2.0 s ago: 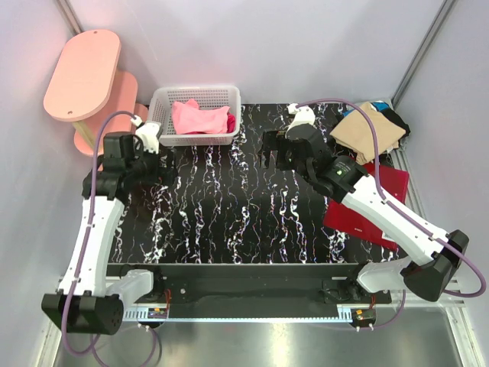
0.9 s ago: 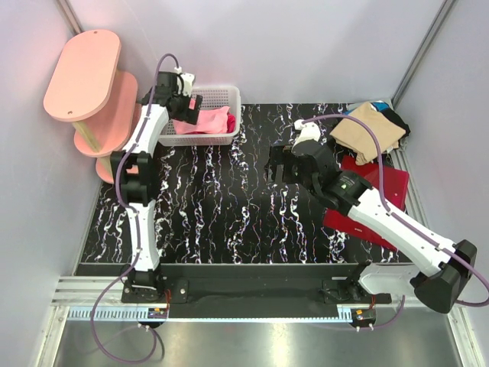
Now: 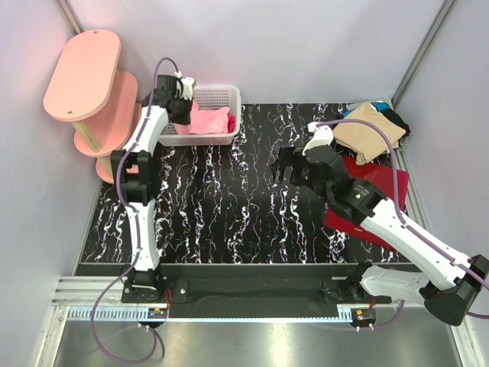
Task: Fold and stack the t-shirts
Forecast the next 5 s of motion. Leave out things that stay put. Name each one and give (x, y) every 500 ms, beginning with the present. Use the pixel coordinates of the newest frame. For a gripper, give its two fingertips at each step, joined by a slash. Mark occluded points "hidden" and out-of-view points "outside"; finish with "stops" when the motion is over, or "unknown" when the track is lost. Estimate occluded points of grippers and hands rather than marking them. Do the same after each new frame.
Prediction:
light pink t-shirt: (201, 121) (195, 133) (189, 146) stops
robot's left gripper: (190, 122)/(190, 122) (187, 94)/(187, 94) (175, 86)/(175, 86) (181, 158)/(201, 164) (176, 151)/(197, 157) (186, 161)/(186, 161) (194, 130)/(194, 130) (161, 179)/(182, 194) (144, 171)/(171, 184) (133, 171)/(162, 182) (142, 165)/(169, 174)
robot's right gripper: (272, 165)/(299, 164) (272, 166)/(298, 165) (272, 167)/(298, 166) (274, 168)/(300, 168) (275, 169)/(301, 168) (279, 170)/(304, 171) (275, 172)/(301, 172) (271, 156)/(298, 159) (266, 141)/(293, 146) (252, 139)/(277, 144) (262, 156)/(287, 159)

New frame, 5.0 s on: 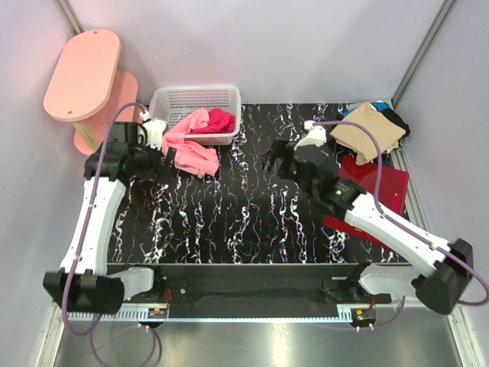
light pink t-shirt: (189, 148) (189, 148) (190, 148) (191, 148) (192, 149) (207, 157) (219, 165) (230, 173) (225, 201) (221, 217) (220, 213)
robot's left gripper: (142, 165)/(169, 174) (158, 160)/(182, 166) (161, 150)/(184, 155) (164, 153)/(182, 156) (173, 152)/(173, 152) (191, 126)/(191, 126) (207, 131)/(207, 131) (221, 142)/(221, 142) (220, 160)/(220, 160) (221, 173)/(230, 182) (193, 168)/(212, 180)
robot's right gripper: (262, 156)/(287, 159) (273, 163)/(297, 166) (269, 169)/(293, 171) (270, 172)/(294, 173) (272, 172)/(296, 173) (273, 172)/(297, 174) (274, 173)/(299, 174) (275, 173)/(299, 175) (272, 175)/(297, 176) (271, 176)/(296, 177) (244, 205)/(266, 196)

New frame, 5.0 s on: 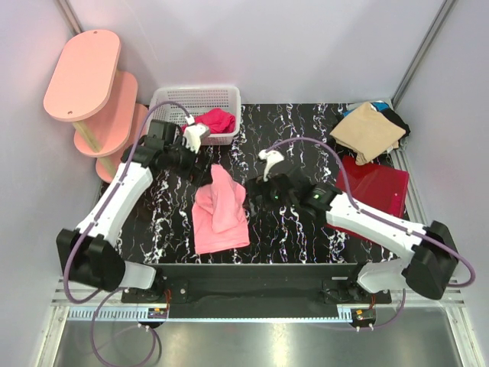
light pink t-shirt: (220, 213) (220, 213) (223, 211) (241, 195) (261, 188) (263, 184) (264, 181) (264, 181) (265, 184) (260, 181) (236, 164)
robot's left gripper: (193, 168)/(212, 181) (172, 178)/(194, 187) (162, 183)/(184, 189) (174, 191)/(190, 202) (220, 207)/(228, 225) (243, 193)/(252, 210) (253, 194)/(263, 211) (256, 210)/(262, 222) (260, 219)/(261, 220) (247, 196)/(247, 196) (168, 147)/(168, 147)
robot's right gripper: (244, 205)/(266, 196) (215, 224)/(233, 210) (205, 221)/(221, 209) (229, 197)/(229, 197) (244, 172)/(244, 172) (271, 152)/(271, 152) (287, 153)/(287, 153) (283, 157)/(283, 157) (280, 156)/(280, 156) (281, 155)/(281, 155) (296, 133)/(296, 133)

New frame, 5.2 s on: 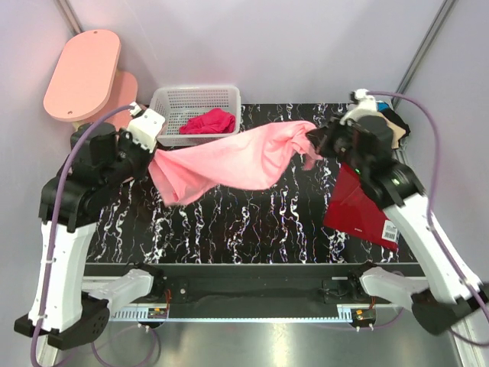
light pink t-shirt: (229, 159) (233, 187) (238, 214) (244, 228) (249, 220) (250, 219) (250, 219) (250, 219) (250, 219) (250, 220) (251, 225)
robot's left gripper: (153, 152)/(153, 152) (146, 179)/(146, 179) (152, 203)/(152, 203) (167, 208)/(167, 208) (151, 177)/(172, 189) (163, 218)/(178, 233) (164, 214)/(180, 230) (166, 212)/(181, 227) stops
robot's right gripper: (309, 133)/(309, 133) (313, 162)/(313, 162) (316, 200)/(316, 200) (305, 202)/(305, 202) (297, 170)/(312, 179) (309, 189)/(325, 199) (311, 225)/(326, 236) (313, 240)/(328, 250) (318, 241)/(321, 242) (321, 247)/(321, 247) (310, 210)/(323, 216)

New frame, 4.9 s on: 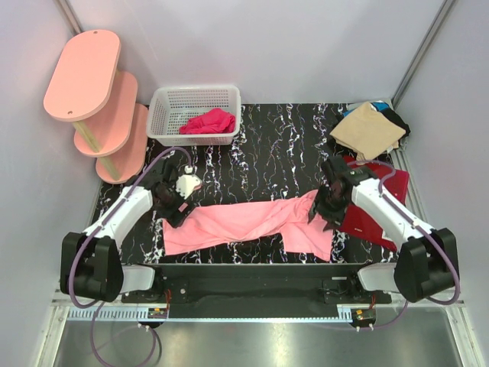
light pink t-shirt: (251, 225) (251, 225) (251, 225) (251, 225) (251, 224) (251, 224) (246, 214) (251, 208) (255, 224) (247, 230) (245, 226)
robot's left gripper: (166, 209)/(181, 224) (165, 208)/(180, 224) (163, 213)/(178, 230) (164, 220)/(176, 233) (165, 234)/(174, 244) (169, 223)/(169, 223) (144, 195)/(144, 195) (102, 179)/(102, 179) (76, 186)/(76, 186) (143, 197)/(143, 197) (160, 182)/(160, 183)
robot's right gripper: (310, 222)/(323, 229) (312, 211)/(325, 217) (315, 209)/(326, 213) (317, 211)/(318, 212) (317, 211)/(318, 211) (317, 207)/(317, 207) (325, 173)/(325, 173) (364, 168)/(364, 168) (389, 177)/(389, 177) (321, 162)/(321, 162) (305, 165)/(306, 165)

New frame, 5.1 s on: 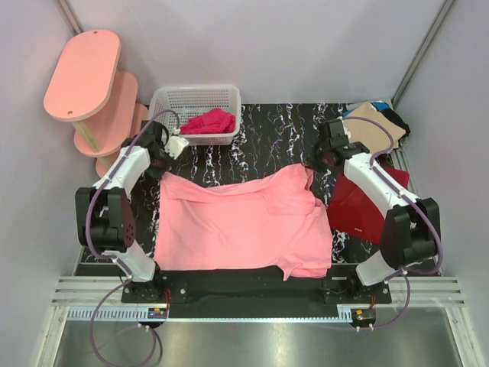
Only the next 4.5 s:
robot's left gripper: (158, 176)/(160, 177) (145, 166)/(164, 181) (164, 197)/(176, 211) (167, 190)/(178, 204) (169, 191)/(175, 198) (168, 193)/(171, 197) (162, 191)/(164, 192) stops
robot's right gripper: (304, 163)/(306, 165) (295, 151)/(308, 160) (303, 171)/(316, 180) (304, 193)/(317, 201) (306, 200)/(315, 205) (310, 192)/(310, 192) (303, 168)/(304, 168) (293, 186)/(308, 195) (297, 189)/(313, 198) (302, 190)/(317, 197)

